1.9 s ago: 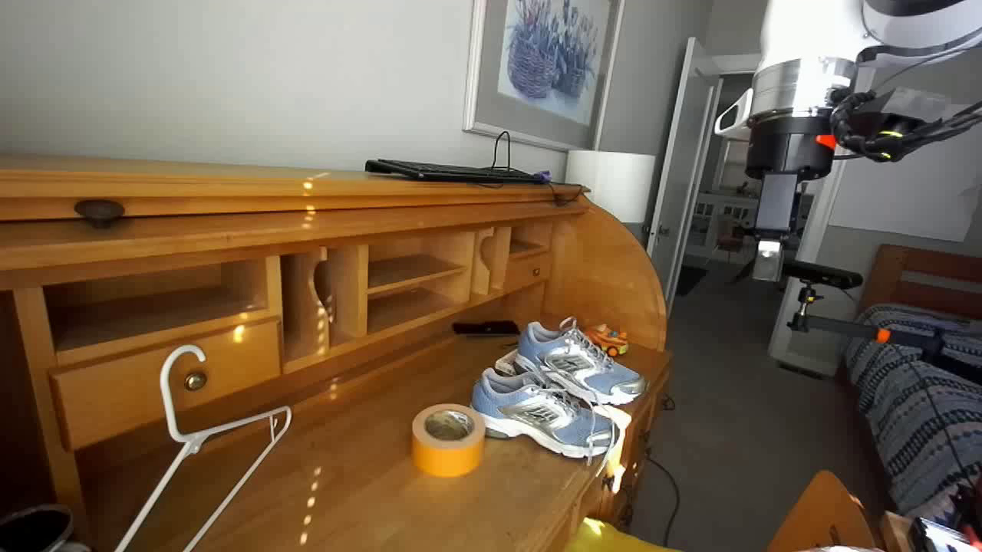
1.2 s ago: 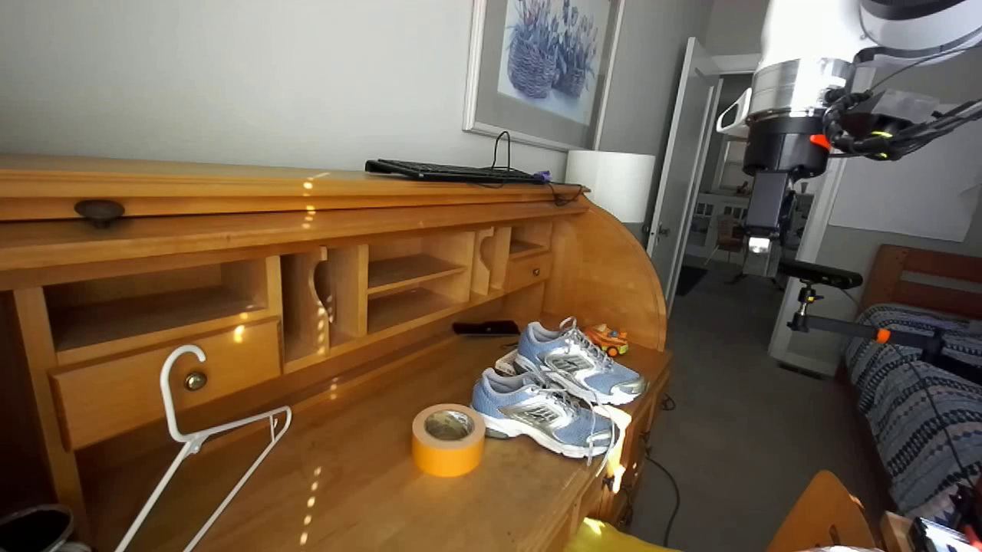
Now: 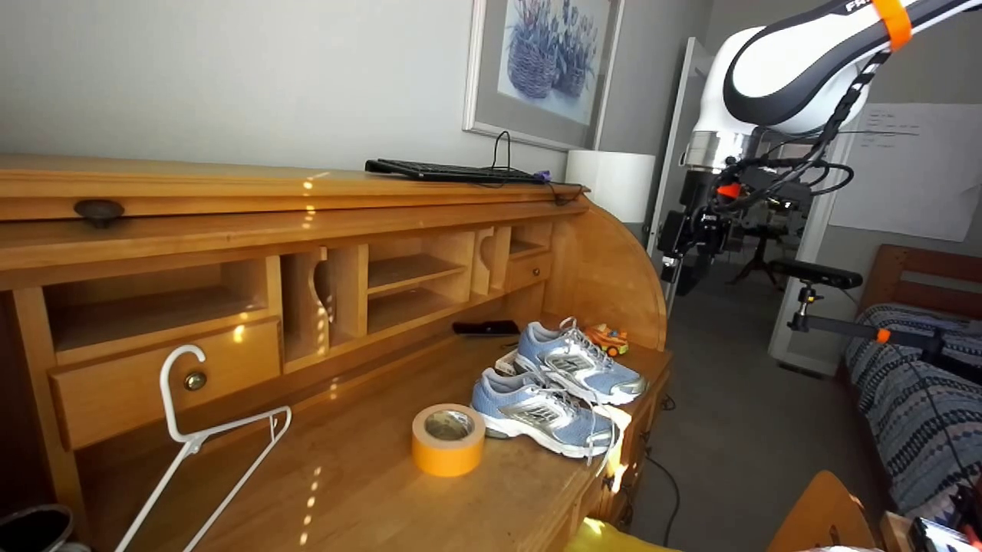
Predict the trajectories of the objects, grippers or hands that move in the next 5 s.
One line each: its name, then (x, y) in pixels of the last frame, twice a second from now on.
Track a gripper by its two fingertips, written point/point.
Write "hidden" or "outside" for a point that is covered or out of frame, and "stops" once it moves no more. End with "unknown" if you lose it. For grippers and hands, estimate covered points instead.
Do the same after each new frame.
gripper: (698, 279)/(670, 283) (683, 290)/(654, 296) (642, 310)/(616, 322) (613, 322)/(588, 336) (597, 333)/(574, 346) (585, 344)/(577, 349) (580, 340)/(578, 340) (582, 322)/(580, 323) (589, 316)/(577, 321) (597, 310)/(569, 321) (589, 317)/(556, 326)

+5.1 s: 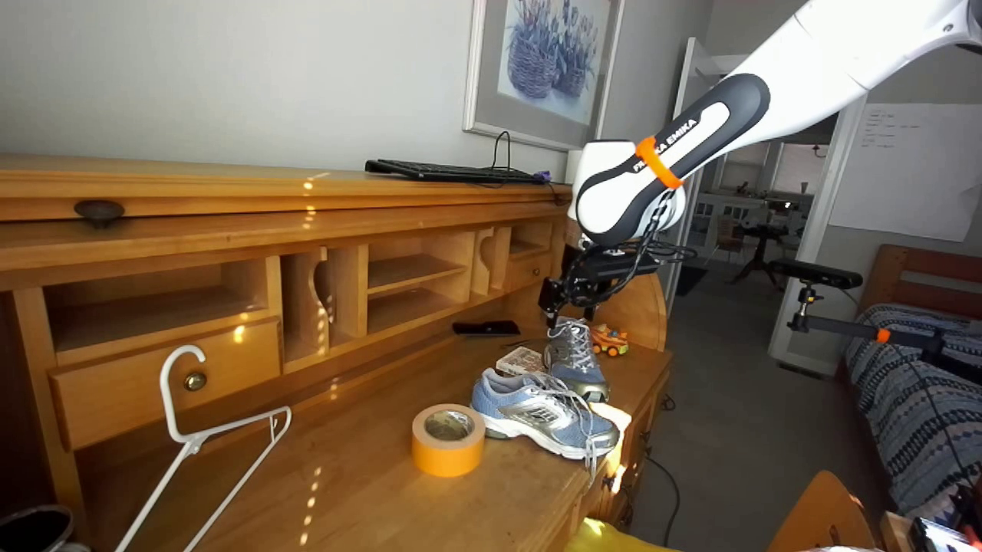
gripper: (587, 319)/(553, 328) (570, 330)/(554, 333) (566, 333)/(557, 335) (577, 328)/(546, 334) (582, 333)/(547, 340) (577, 336)/(548, 341) (565, 338)/(557, 340) (563, 338)/(561, 339) (560, 331)/(559, 331) (555, 309)/(554, 310) (555, 292)/(554, 293)

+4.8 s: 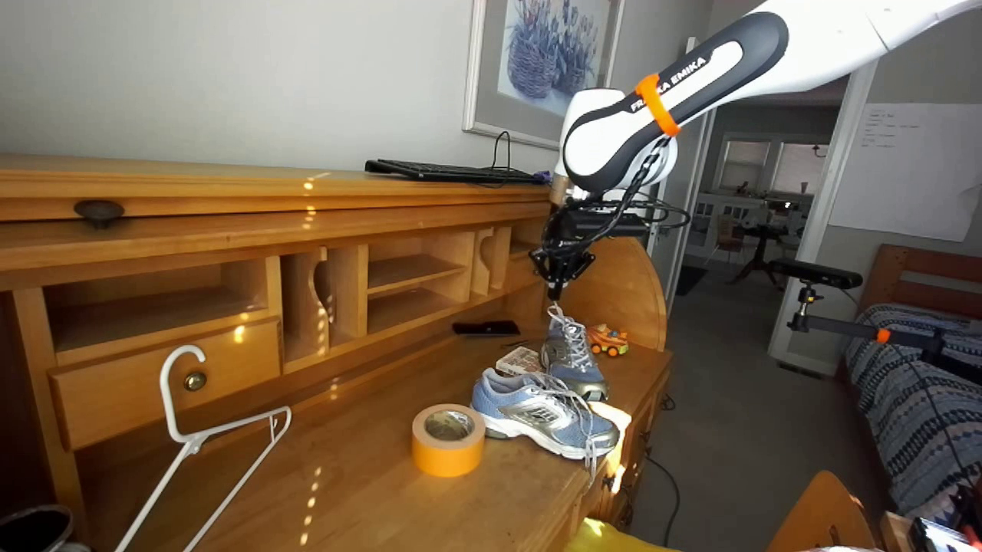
gripper: (555, 299)/(554, 299) (554, 280)/(553, 280) (551, 258)/(550, 258) (558, 251)/(556, 251) (584, 250)/(582, 249) (589, 260)/(566, 261) (598, 281)/(568, 289) (593, 292)/(575, 305) (589, 307)/(580, 324) (585, 313)/(582, 332) (572, 315)/(572, 335)

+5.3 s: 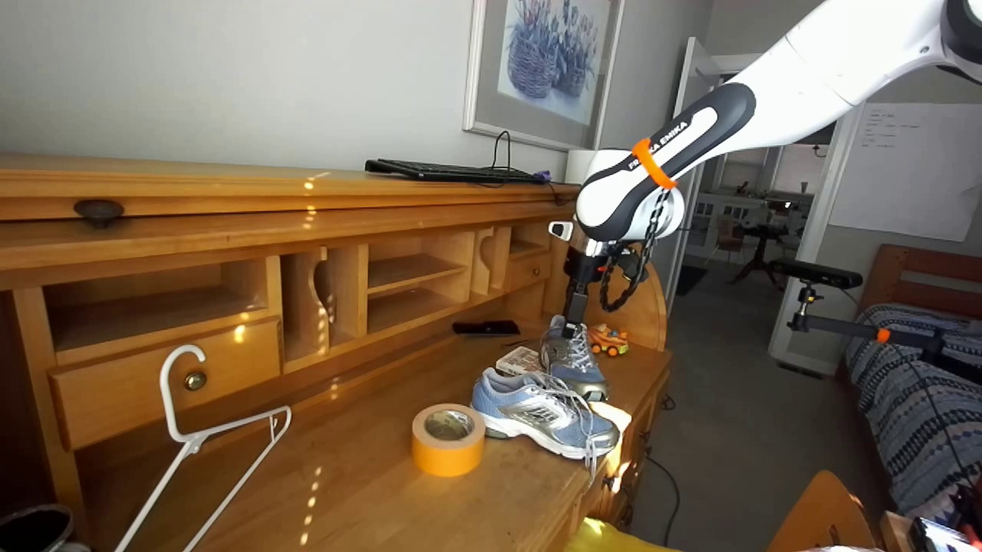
gripper: (567, 318)/(568, 338) (572, 323)/(573, 341) (571, 333)/(569, 345) (573, 338)/(570, 343) (572, 337)/(568, 340) (571, 333)/(567, 335) (572, 333)/(567, 334) (576, 320)/(567, 325) (575, 318)/(568, 327) (574, 325)/(567, 334) (576, 337)/(567, 343)

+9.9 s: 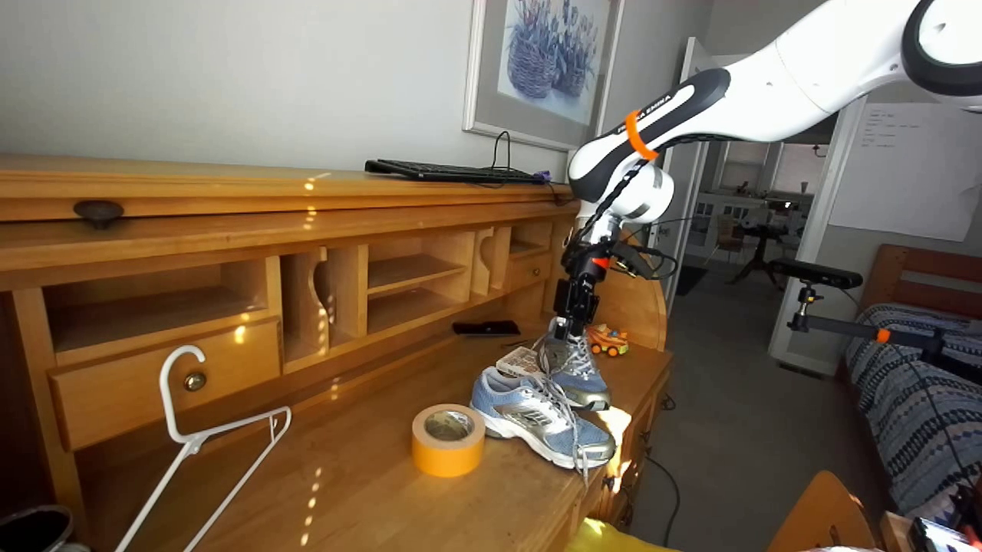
gripper: (575, 344)/(562, 341) (574, 343)/(561, 338) (572, 343)/(559, 336) (569, 333)/(557, 325) (566, 325)/(553, 315) (567, 325)/(555, 314) (567, 323)/(556, 308) (567, 314)/(556, 300) (567, 305)/(555, 292) (573, 311)/(560, 301) (569, 319)/(559, 316)

